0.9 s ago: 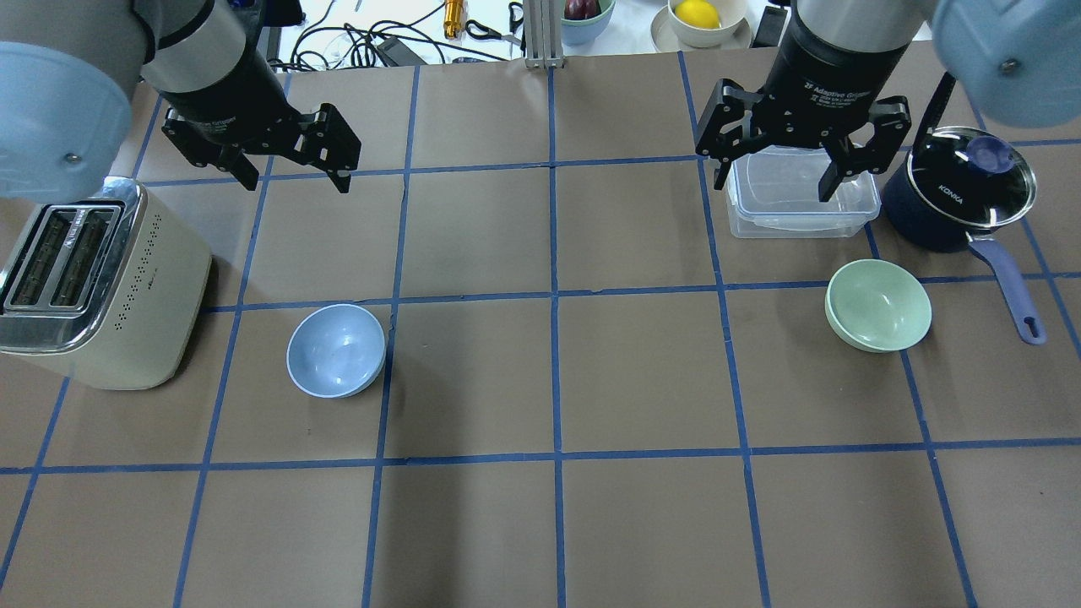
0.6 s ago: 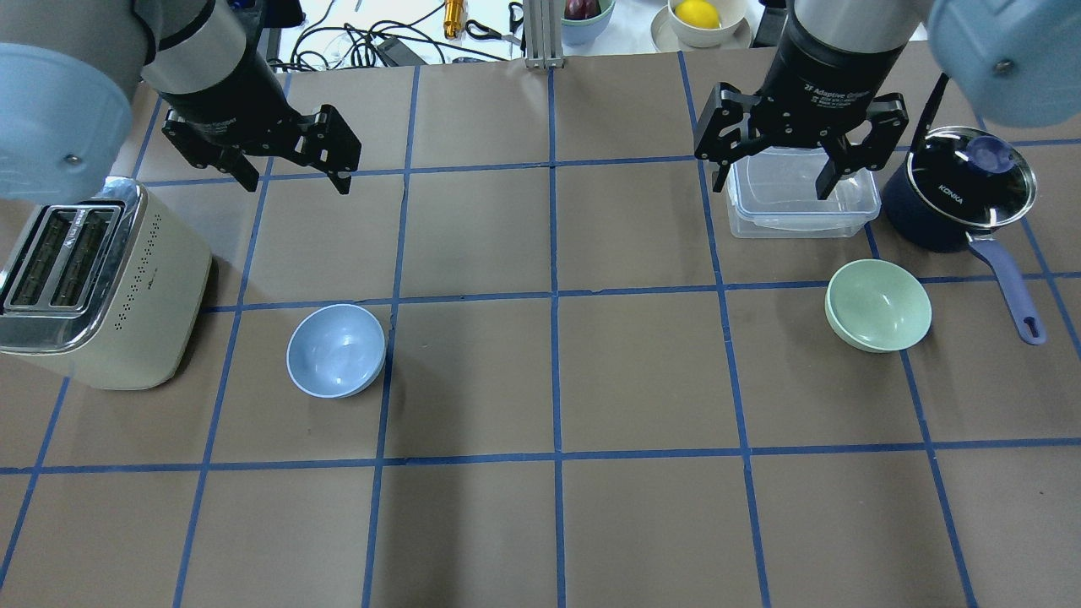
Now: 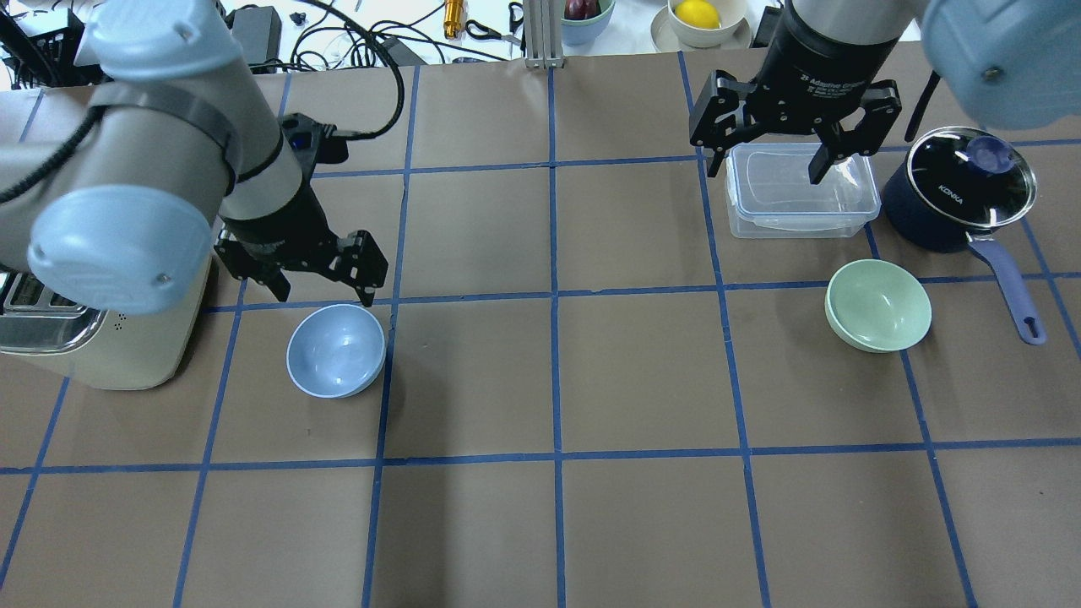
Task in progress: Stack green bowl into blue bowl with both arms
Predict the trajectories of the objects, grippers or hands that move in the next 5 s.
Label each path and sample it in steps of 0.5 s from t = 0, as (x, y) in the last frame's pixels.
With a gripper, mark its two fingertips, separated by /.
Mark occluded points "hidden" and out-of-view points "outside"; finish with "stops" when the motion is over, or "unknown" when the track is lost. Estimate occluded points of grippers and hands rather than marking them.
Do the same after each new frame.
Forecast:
blue bowl: (336, 351) (336, 351) (336, 352) (362, 354) (471, 324) (552, 315) (577, 318) stops
green bowl: (878, 306) (878, 306) (878, 306) (878, 306) (878, 306) (878, 306) (878, 306) (878, 306) (878, 306) (875, 312) (834, 301)
robot's left gripper: (290, 288)/(367, 292) (339, 357)/(403, 362) (360, 373)/(406, 376) (401, 357)/(407, 358) (523, 312)/(526, 312) (596, 296)/(598, 295) (583, 281)/(608, 273) (446, 245)/(516, 232) (292, 246)/(370, 249) (236, 226)/(317, 232) (220, 202)/(303, 205)
robot's right gripper: (714, 171)/(807, 179) (711, 160)/(803, 168) (708, 162)/(799, 171) (705, 165)/(794, 173) (710, 167)/(800, 173) (747, 166)/(835, 168) (848, 203)/(926, 203) (897, 284)/(961, 281) (886, 308)/(943, 304) (901, 312)/(919, 310) (908, 306)/(911, 305)

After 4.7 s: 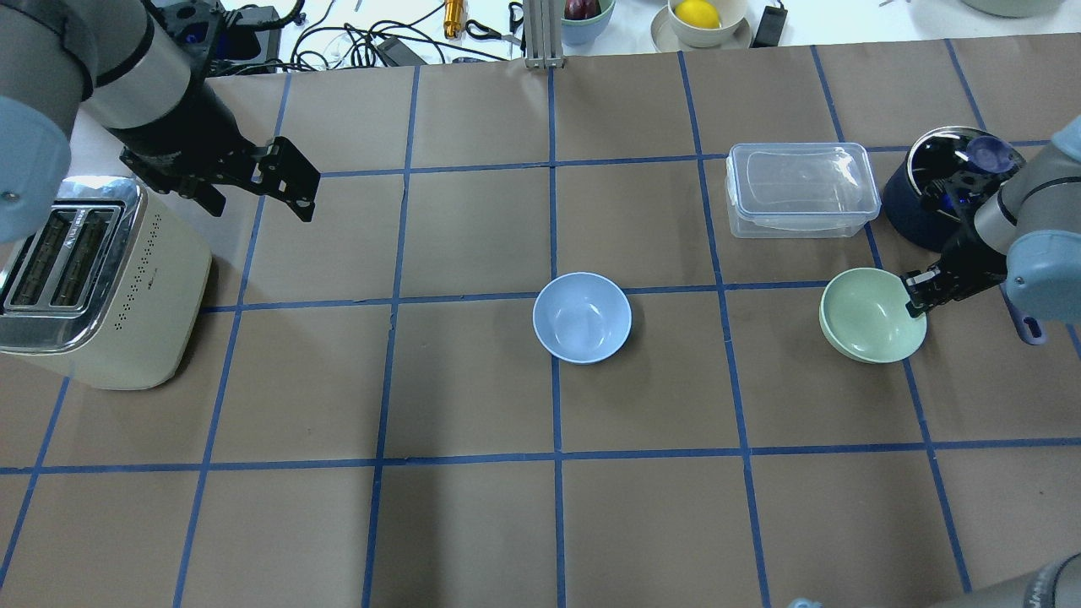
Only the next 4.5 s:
green bowl: (873, 316) (804, 290) (714, 271) (607, 278) (584, 293) (584, 306) stops
robot's right gripper: (910, 310)/(913, 309) (886, 296)/(889, 297) (753, 279)/(756, 280) (645, 286)/(648, 286) (632, 305)/(634, 305) (630, 311)/(633, 311) (616, 285)/(653, 293) (627, 200)/(702, 215) (733, 161)/(828, 168) (790, 186)/(893, 189)

